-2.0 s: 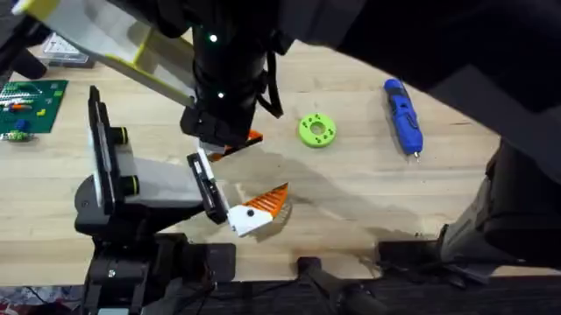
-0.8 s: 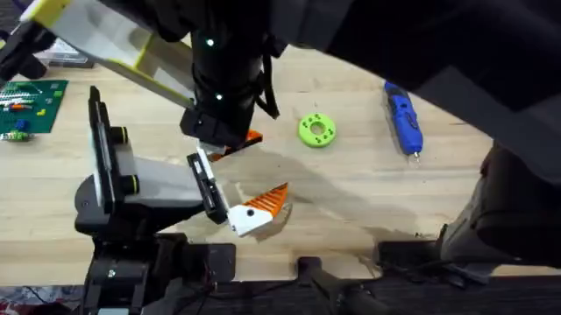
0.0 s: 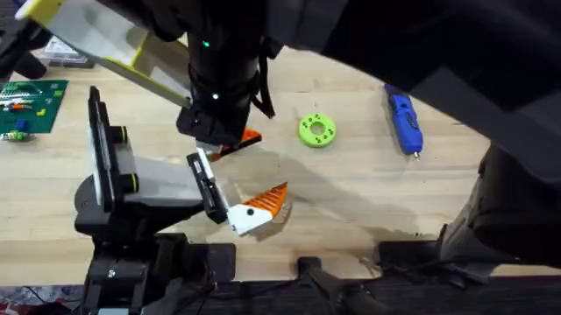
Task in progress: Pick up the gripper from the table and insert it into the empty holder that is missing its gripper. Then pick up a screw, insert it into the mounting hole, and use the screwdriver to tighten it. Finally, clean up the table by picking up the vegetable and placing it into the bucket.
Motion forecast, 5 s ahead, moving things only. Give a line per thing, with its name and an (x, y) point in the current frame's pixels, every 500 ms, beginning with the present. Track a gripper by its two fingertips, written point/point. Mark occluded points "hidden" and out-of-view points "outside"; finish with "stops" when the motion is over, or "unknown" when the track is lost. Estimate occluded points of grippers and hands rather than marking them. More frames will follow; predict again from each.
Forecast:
orange and white gripper finger: (230, 144) (230, 144) (231, 144) (232, 145) (232, 146) (232, 146) (232, 145) (231, 145) (231, 145) (233, 151) (236, 160)
left gripper: (261, 136)/(287, 182) (261, 136)/(287, 182) (263, 138)/(288, 183) (264, 139)/(288, 185) (264, 140)/(289, 185) (264, 139)/(289, 184) (263, 139)/(288, 184) (263, 138)/(288, 184) (263, 138)/(288, 184) (265, 145)/(283, 178) (269, 156)/(276, 168)
right gripper: (211, 151)/(216, 136) (209, 150)/(213, 135) (209, 151)/(214, 136) (211, 152)/(216, 137) (212, 153)/(216, 138) (211, 158)/(219, 132) (210, 166)/(224, 121) (209, 170)/(225, 117) (221, 170)/(237, 114) (244, 169)/(264, 113) (272, 166)/(300, 113)

